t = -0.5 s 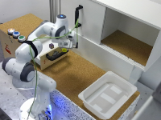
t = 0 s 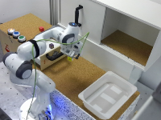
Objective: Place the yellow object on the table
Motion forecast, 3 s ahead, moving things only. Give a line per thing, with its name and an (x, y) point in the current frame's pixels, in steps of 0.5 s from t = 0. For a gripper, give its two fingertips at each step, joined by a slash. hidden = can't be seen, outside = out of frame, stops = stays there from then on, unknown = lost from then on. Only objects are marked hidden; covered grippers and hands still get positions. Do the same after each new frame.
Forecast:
yellow cube: (70, 58) (77, 65) (84, 72) (92, 72) (95, 71) stops
gripper: (73, 56)/(70, 55) (79, 63)/(76, 61) (87, 69)/(85, 67) (95, 70)/(92, 68) (98, 68)/(96, 67) (99, 70)/(93, 66) (96, 60)/(88, 56)

